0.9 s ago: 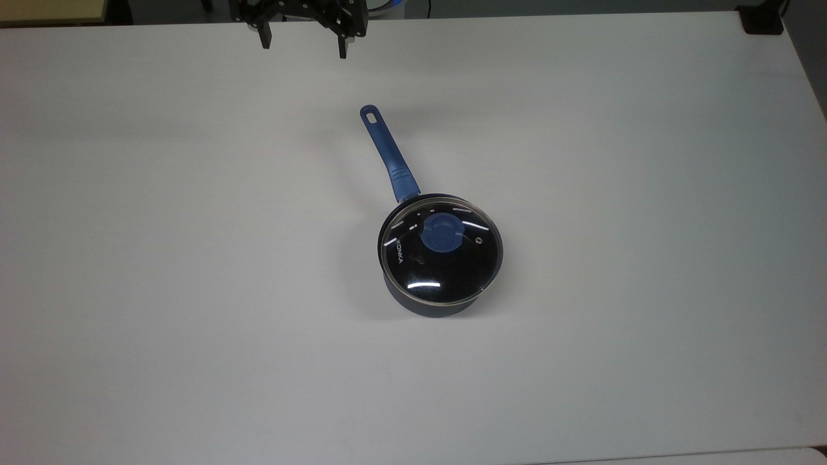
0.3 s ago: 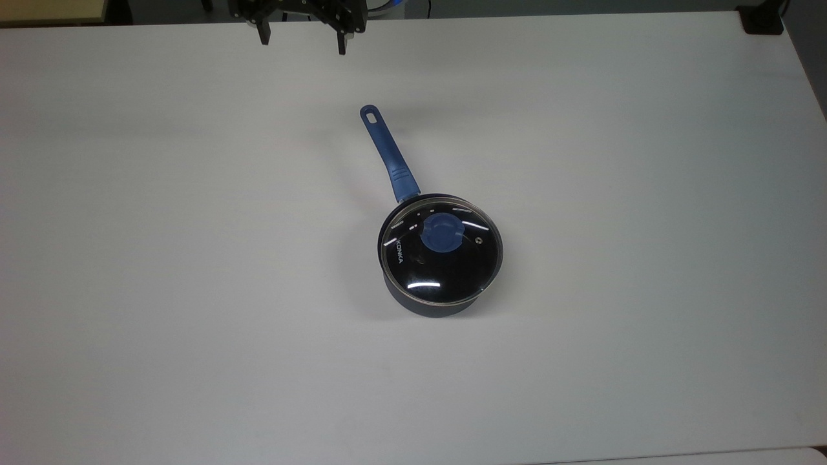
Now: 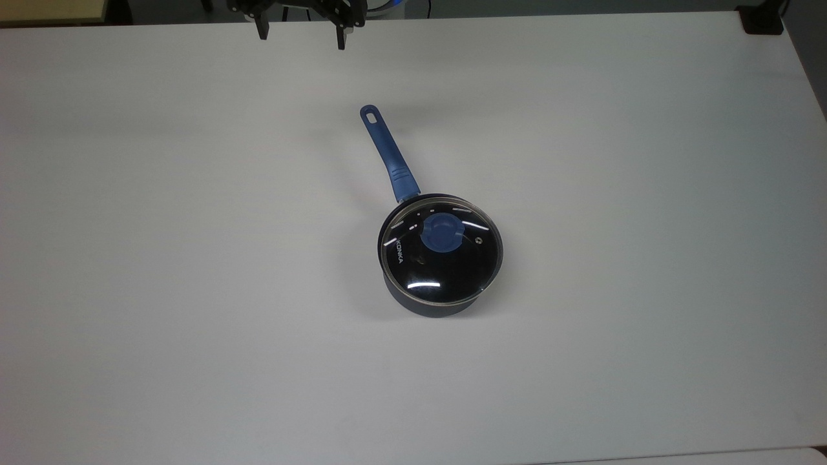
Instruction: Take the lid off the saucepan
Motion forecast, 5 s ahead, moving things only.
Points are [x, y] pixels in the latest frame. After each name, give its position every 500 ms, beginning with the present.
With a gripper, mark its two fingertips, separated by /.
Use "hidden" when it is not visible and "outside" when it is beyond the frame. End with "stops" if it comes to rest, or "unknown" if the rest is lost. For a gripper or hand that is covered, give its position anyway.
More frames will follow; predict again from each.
glass lid with blue knob: [442, 249] [442, 249] [442, 249] [442, 249] [442, 249] [443, 250] [446, 250] [440, 239] [389, 214] [277, 223] [242, 236]
black two-finger gripper: [264, 39]/[341, 49] [276, 62]/[352, 73] [316, 147]/[393, 159] [372, 199]/[447, 206] [397, 220]/[470, 225] [408, 232]/[476, 237] [416, 239]/[475, 244] [415, 228]/[461, 233] [365, 200]/[411, 206] [249, 211]/[295, 219] [213, 227]/[257, 236]

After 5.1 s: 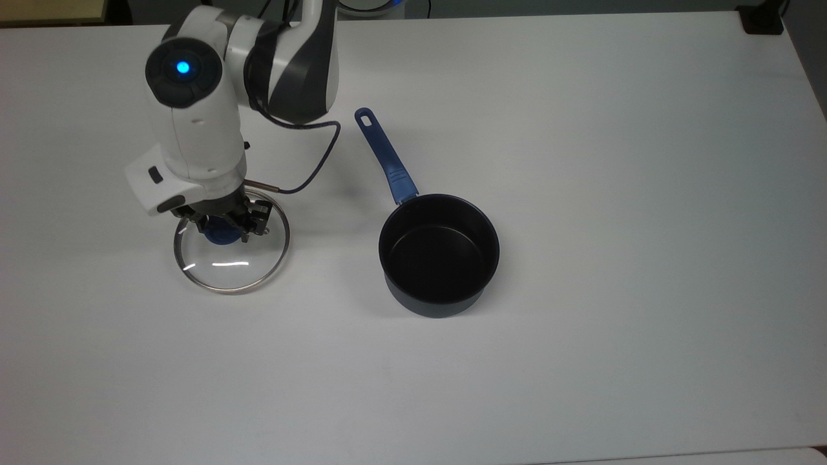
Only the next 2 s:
black two-finger gripper: [203, 231]/[246, 242] [206, 235]/[249, 245] [201, 230]/[262, 243] [250, 143]/[321, 153] [296, 75]/[373, 80]

